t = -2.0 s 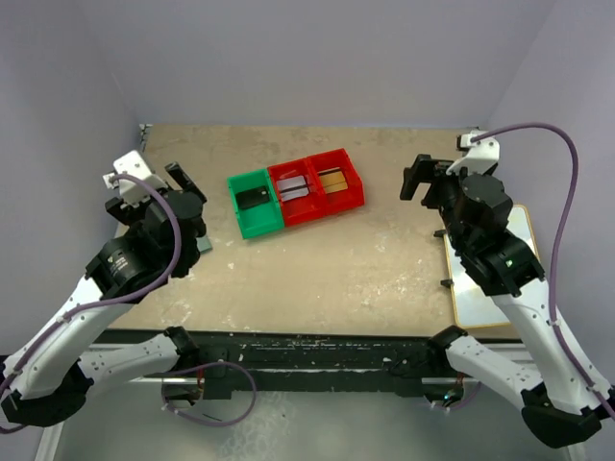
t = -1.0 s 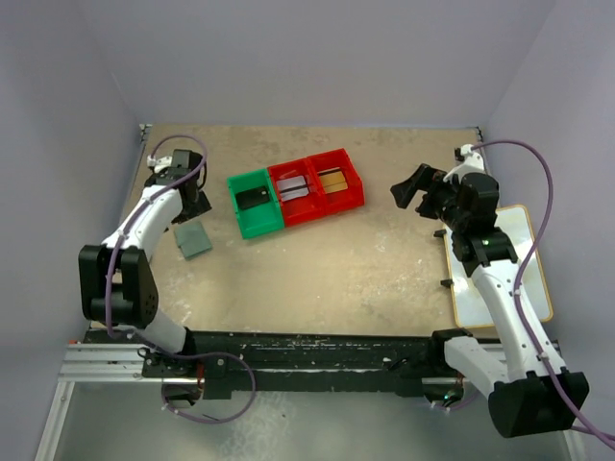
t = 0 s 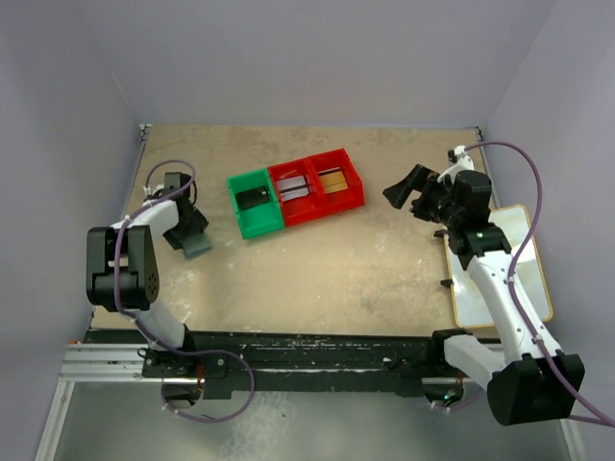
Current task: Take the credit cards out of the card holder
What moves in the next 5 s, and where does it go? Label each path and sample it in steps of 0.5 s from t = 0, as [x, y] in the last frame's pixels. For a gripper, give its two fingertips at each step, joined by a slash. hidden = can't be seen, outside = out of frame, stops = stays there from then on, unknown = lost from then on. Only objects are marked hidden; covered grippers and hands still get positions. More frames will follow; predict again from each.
green card holder: [193, 239] [198, 242] [218, 251] [228, 264] [228, 267] [232, 267] [255, 273] [276, 283] [274, 277] stops
robot's left gripper: [184, 246]/[201, 233] [186, 248]/[200, 235] [200, 252]/[202, 251] [217, 268]/[227, 261] [195, 261]/[213, 247] [212, 269]/[221, 261] [238, 266]/[239, 265] [261, 269]/[262, 269] [265, 265]/[266, 264] stops
robot's right gripper: [387, 191]/[412, 200] [386, 196]/[411, 206] [385, 196]/[410, 206] [379, 199]/[402, 209] [369, 202]/[390, 210] [344, 219]/[364, 223] [331, 227]/[349, 231] [310, 263]/[329, 260] [294, 269]/[310, 266] [275, 271]/[288, 265] [264, 282]/[278, 274]

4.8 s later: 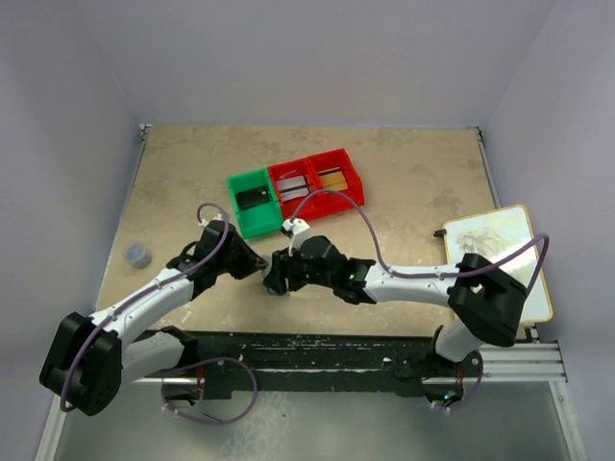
green card holder: [274, 275] [274, 275] [274, 275] [275, 274] [279, 272] [299, 280] stops
robot's left gripper: [266, 264]/[267, 263] [265, 265]/[266, 264] [264, 264]/[265, 263] [262, 264]/[263, 263] [252, 251]/[261, 244] [248, 250]/[260, 241] [257, 259]/[268, 253] [261, 270]/[272, 263] [267, 278]/[280, 271] [272, 282]/[284, 277] [270, 282]/[284, 277]
robot's right gripper: [265, 280]/[278, 272] [264, 284]/[276, 277] [262, 283]/[274, 276] [269, 280]/[270, 279] [273, 274]/[273, 274] [314, 282]/[315, 282] [312, 263]/[318, 263] [300, 272]/[307, 270] [304, 282]/[311, 268] [299, 285]/[300, 270] [299, 287]/[300, 275]

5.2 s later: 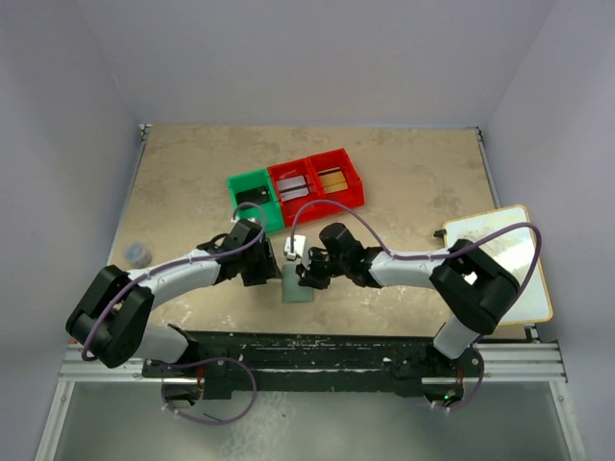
robot's left gripper: [267, 281]/[281, 277] [274, 276]/[289, 273] [273, 277]/[287, 275] [275, 278]/[286, 276] [279, 277]/[282, 277] [278, 276]/[281, 275] [273, 276]/[276, 275] [271, 271]/[277, 270] [243, 255]/[253, 251] [238, 260]/[248, 256] [237, 261]/[247, 257]
robot's right gripper: [299, 282]/[300, 277] [301, 285]/[305, 272] [298, 285]/[303, 274] [294, 295]/[299, 283] [295, 292]/[296, 290] [300, 278]/[300, 278] [308, 273]/[310, 272] [298, 263]/[309, 259] [287, 285]/[305, 280] [300, 282]/[315, 280] [310, 283]/[322, 282]

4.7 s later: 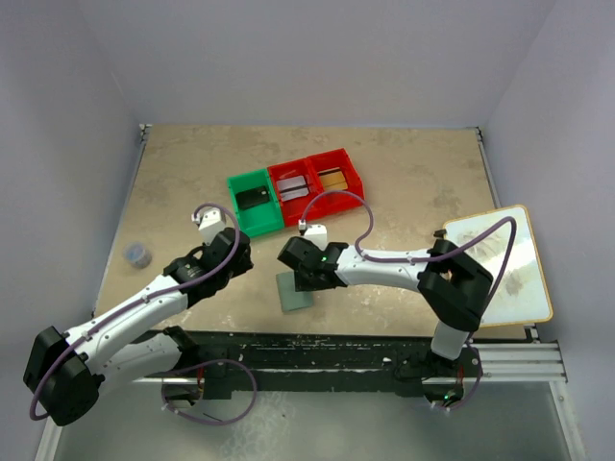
green card holder: [294, 290] [295, 290] [296, 288] [297, 276] [289, 276] [289, 277] stops
robot's left gripper: [237, 261]/[248, 256] [237, 261]/[247, 257] [239, 261]/[249, 257] [242, 260]/[256, 254] [252, 264]/[266, 258] [254, 258]/[268, 252] [268, 266]/[282, 262] [271, 274]/[284, 270] [272, 273]/[284, 270] [277, 276]/[288, 273] [303, 277]/[313, 275]
robot's right gripper: [303, 283]/[317, 281] [312, 284]/[320, 283] [316, 281]/[316, 281] [308, 257]/[308, 257] [299, 259]/[299, 259] [325, 272]/[325, 272] [325, 280]/[325, 280] stops

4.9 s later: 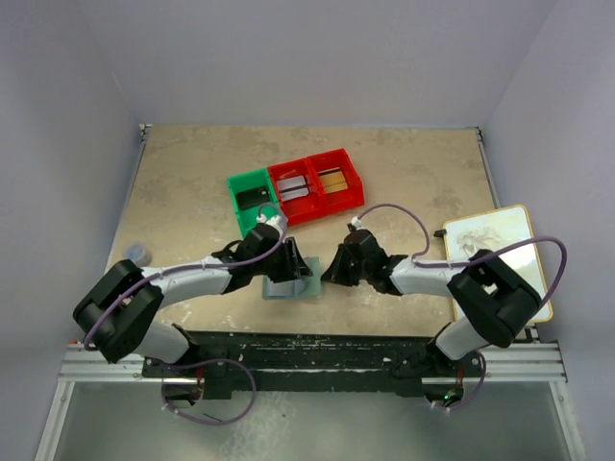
robot's left gripper: [301, 277]/[311, 274] [305, 278]/[313, 276] [303, 282]/[309, 281] [276, 274]/[288, 271] [270, 281]/[283, 279] [274, 276]/[285, 274] [276, 276]/[286, 274] [282, 272]/[291, 271] [289, 274]/[298, 273] [296, 277]/[304, 277] [277, 276]/[286, 275]
robot's right gripper: [323, 277]/[324, 277] [328, 264]/[331, 266] [311, 263]/[311, 263] [312, 270]/[312, 270] [311, 270]/[312, 270] [311, 270]/[311, 270] [311, 270]/[311, 270] [310, 270]/[311, 270] [309, 270]/[310, 270] [309, 269]/[310, 269] [317, 266]/[319, 266]

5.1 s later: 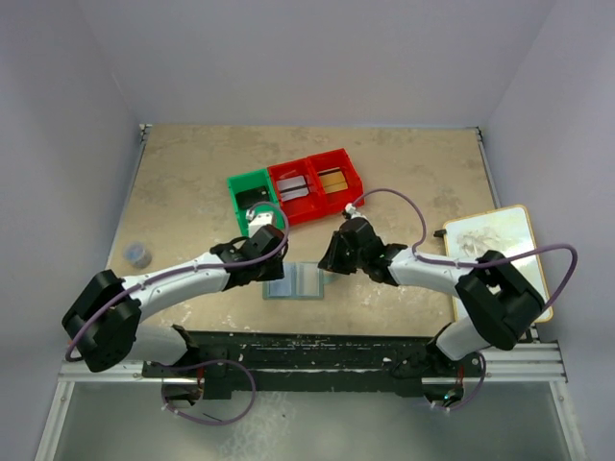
green card holder: [293, 280] [293, 280] [293, 280] [295, 279] [295, 279] [295, 279] [295, 279] [295, 279] [303, 278] [316, 285] [320, 289]
robot's left gripper: [270, 272]/[282, 271] [263, 274]/[276, 273] [266, 282]/[277, 281] [270, 285]/[279, 284] [270, 285]/[279, 284] [268, 283]/[277, 283] [262, 254]/[280, 253] [277, 255]/[293, 256] [279, 264]/[292, 264] [307, 302]/[319, 303] [290, 295]/[305, 295]
robot's right gripper: [319, 265]/[323, 265] [312, 271]/[318, 271] [312, 274]/[317, 275] [308, 276]/[313, 276] [302, 272]/[309, 273] [300, 269]/[310, 270] [312, 267]/[324, 269] [307, 300]/[318, 303] [304, 276]/[314, 281] [304, 261]/[317, 263] [317, 242]/[347, 245]

